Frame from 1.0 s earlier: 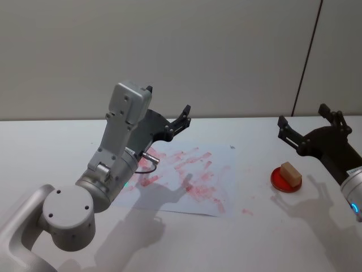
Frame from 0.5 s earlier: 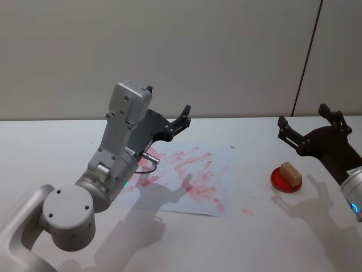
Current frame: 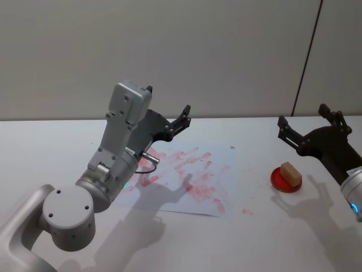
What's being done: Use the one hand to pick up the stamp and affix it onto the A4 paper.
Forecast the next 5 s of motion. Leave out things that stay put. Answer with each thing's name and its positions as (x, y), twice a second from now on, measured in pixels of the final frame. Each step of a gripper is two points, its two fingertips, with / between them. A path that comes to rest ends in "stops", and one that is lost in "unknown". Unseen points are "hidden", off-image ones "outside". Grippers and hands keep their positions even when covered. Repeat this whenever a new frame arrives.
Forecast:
wooden stamp block: (291, 175) (291, 175) (291, 175) (291, 175) (291, 175) (291, 175) (291, 175) (289, 171) (258, 157) (228, 143) (212, 172)
robot's right gripper: (281, 122)/(319, 110) (296, 131)/(334, 120) (309, 154)/(346, 144) (291, 165)/(325, 154) (282, 173)/(315, 161) (276, 175)/(304, 164) (280, 173)/(294, 167) (282, 168)/(289, 165) (260, 138)/(268, 135) (220, 142)/(227, 138) (205, 172)/(211, 167)

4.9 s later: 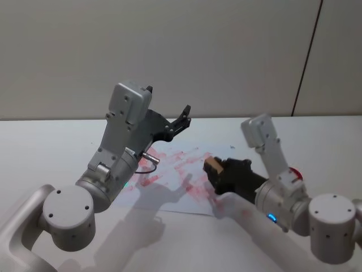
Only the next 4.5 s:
wooden stamp block: (214, 169) (206, 185) (207, 185) (213, 165) (250, 136) (278, 137) (294, 149) (298, 162) (294, 167) (290, 172)
robot's right gripper: (207, 167)/(213, 163) (200, 183)/(206, 179) (201, 186)/(208, 182) (203, 167)/(210, 163) (240, 130)/(248, 127) (283, 130)/(290, 128) (288, 146)/(296, 144) (292, 161)/(300, 159) (285, 165)/(293, 162) (275, 168)/(296, 159)

